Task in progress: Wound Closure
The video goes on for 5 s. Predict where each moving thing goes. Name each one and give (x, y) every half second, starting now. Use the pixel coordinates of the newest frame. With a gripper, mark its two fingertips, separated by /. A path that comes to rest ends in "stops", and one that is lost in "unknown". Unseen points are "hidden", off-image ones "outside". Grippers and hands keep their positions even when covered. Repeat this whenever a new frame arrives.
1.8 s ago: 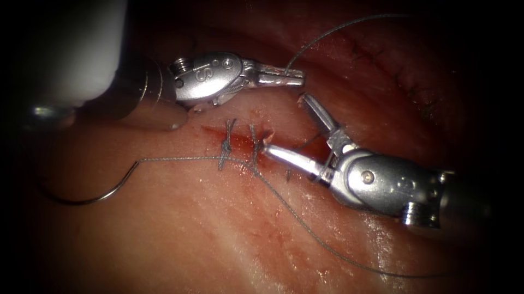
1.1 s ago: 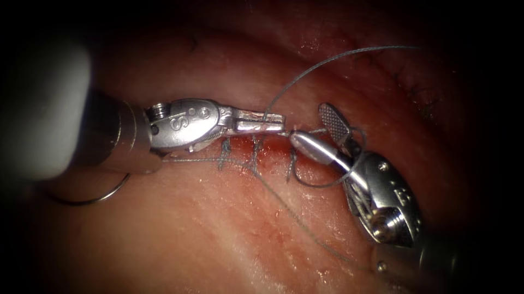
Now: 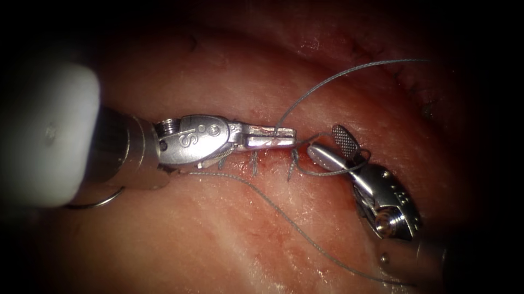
curved suture needle: (87, 196) (85, 186) (82, 201) (81, 225) (81, 231) (80, 229) (80, 229) (78, 222) (86, 175) (100, 138) (114, 106)
long grey suture thread: (336, 178) (336, 179) (336, 187) (336, 194) (336, 196) (336, 196) (336, 196) (332, 195) (322, 160) (312, 145) (303, 138)
short grey suture tail: (318, 138) (316, 140) (314, 139) (307, 133) (299, 123) (299, 120) (298, 120) (299, 126) (305, 146) (299, 169) (290, 193)
left gripper: (295, 132)/(295, 142) (284, 137)/(284, 146) (284, 156)/(284, 165) (289, 171)/(289, 180) (290, 175)/(290, 185) (289, 177)/(289, 187) (288, 178)/(288, 188) (280, 172)/(280, 181) (271, 91)/(271, 101) outside outside
right gripper: (337, 127)/(309, 149) (328, 131)/(309, 147) (321, 131)/(313, 139) (295, 133)/(293, 137) (274, 131)/(272, 135) (274, 117)/(273, 121) (276, 108)/(273, 111) (287, 117)/(285, 121) (294, 144)/(292, 149) (287, 170)/(284, 175) (277, 194)/(274, 200)

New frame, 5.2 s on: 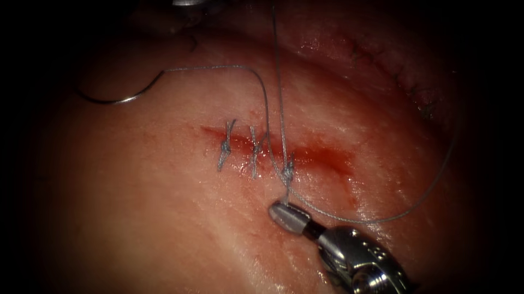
long grey suture thread: (299, 135) (301, 132) (303, 129) (304, 129) (306, 129) (307, 129) (307, 129) (320, 130) (323, 132) (326, 136) (320, 137)
short grey suture tail: (287, 202) (291, 201) (295, 201) (300, 203) (305, 204) (307, 206) (300, 205) stops
right gripper: (273, 204)/(269, 210) (281, 205)/(267, 223) (289, 207)/(264, 235) (295, 163)/(269, 195) (302, 120)/(273, 154) (302, 85)/(271, 121) (276, 85)/(244, 121) (253, 112)/(244, 123) (290, 108)/(271, 136) (354, 117)/(326, 155) (361, 133)/(332, 173)

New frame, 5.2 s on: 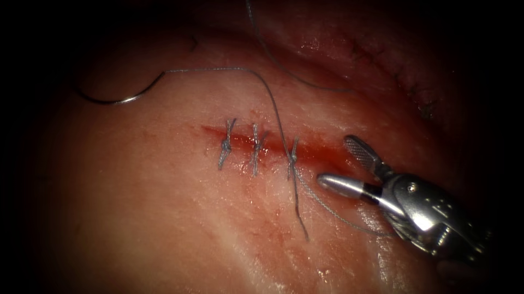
long grey suture thread: (315, 137) (309, 120) (310, 117) (316, 117) (320, 114) (323, 111) (325, 113) (326, 117) (327, 120) (331, 122) (334, 121)
left gripper: outside outside outside (292, 25)/(293, 30) (272, 14)/(277, 23) (251, 2)/(261, 15) (259, 47)/(264, 81) (274, 107)/(271, 164) (289, 166)/(278, 248) (309, 184)/(298, 270) (316, 185)/(306, 267)
right gripper: (346, 137)/(318, 179) (347, 131)/(317, 173) (357, 89)/(329, 131) (360, 47)/(340, 82) (352, 53)/(340, 74) (343, 59)/(340, 67) (342, 75)/(338, 90) (343, 92)/(335, 120) (344, 110)/(332, 150) (362, 108)/(347, 146) (399, 109)/(387, 140)

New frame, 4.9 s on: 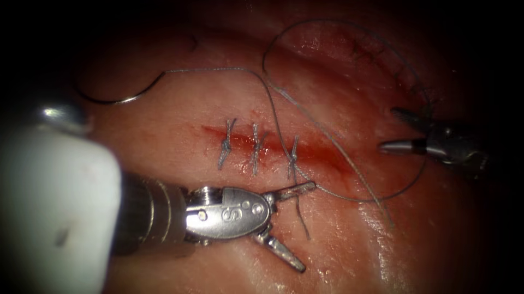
short grey suture tail: (299, 207) (300, 207) (297, 206) (295, 182) (293, 161) (291, 143) (291, 139) (291, 138) (291, 136) (290, 136) (271, 134)
left gripper: (315, 185)/(304, 270) (321, 185)/(315, 256) (324, 214)/(323, 224) (322, 183)/(320, 192) (319, 158)/(317, 167) (315, 138)/(314, 147) (316, 133)/(315, 143) (319, 132)/(317, 143) (321, 130)/(319, 142) (320, 130)/(318, 142) (300, 128)/(298, 140)
right gripper: (392, 110)/(379, 147) (426, 105)/(421, 110) (427, 115)/(422, 120) (364, 133)/(360, 172) (320, 131)/(315, 184) (289, 116)/(280, 170) (267, 121)/(254, 174) (247, 131)/(229, 183) (244, 131)/(222, 181) (238, 140)/(222, 175) (241, 161)/(239, 179)

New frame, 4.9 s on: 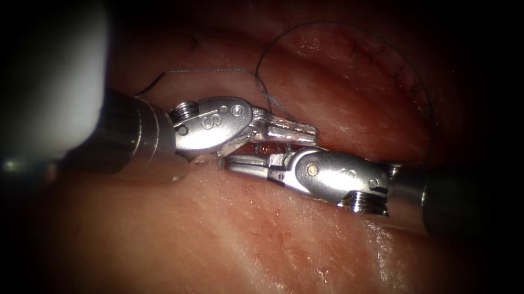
short grey suture tail: (288, 136) (203, 128) (117, 160) (96, 181) (88, 188) stops
left gripper: (317, 130)/(315, 142) (232, 123)/(230, 132) (146, 151)/(146, 161) (104, 152)/(109, 214) outside outside outside (239, 76)/(249, 143) (141, 75)/(145, 124) (100, 76)/(97, 122) (115, 81)/(108, 129)
right gripper: (227, 158)/(225, 166) (299, 173)/(292, 229) (316, 195)/(309, 252) (315, 200)/(308, 255) (315, 203)/(308, 258) (321, 183)/(313, 238) (331, 148)/(323, 205) (339, 122)/(330, 180) (341, 132)/(331, 190) (337, 137)/(328, 195) (333, 139)/(324, 197)

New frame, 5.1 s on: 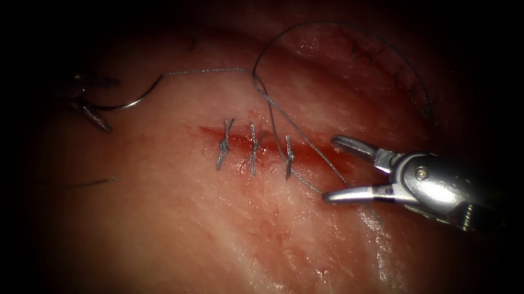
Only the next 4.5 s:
curved suture needle: (117, 98) (110, 91) (183, 71) (244, 122) (261, 140) (267, 148) (274, 154) (281, 156) (286, 161) (287, 170)
long grey suture thread: (331, 120) (326, 106) (344, 94) (354, 108) (359, 109) (361, 109) (363, 109) (367, 109) (371, 112) (373, 114)
left gripper: (119, 82)/(111, 131) (107, 108)/(105, 118) (187, 85)/(189, 100) (254, 136)/(256, 151) (271, 154)/(273, 168) (277, 161)/(279, 175) (278, 150)/(283, 185) (281, 133)/(289, 197) (286, 129)/(291, 188) (273, 114)/(279, 172)
right gripper: (332, 140)/(323, 197) (324, 141)/(316, 199) (341, 117)/(326, 166) (349, 111)/(335, 153) (318, 116)/(301, 154) (299, 117)/(281, 154) (300, 122)/(287, 149) (306, 133)/(302, 147) (313, 140)/(310, 157) (309, 150)/(305, 168)

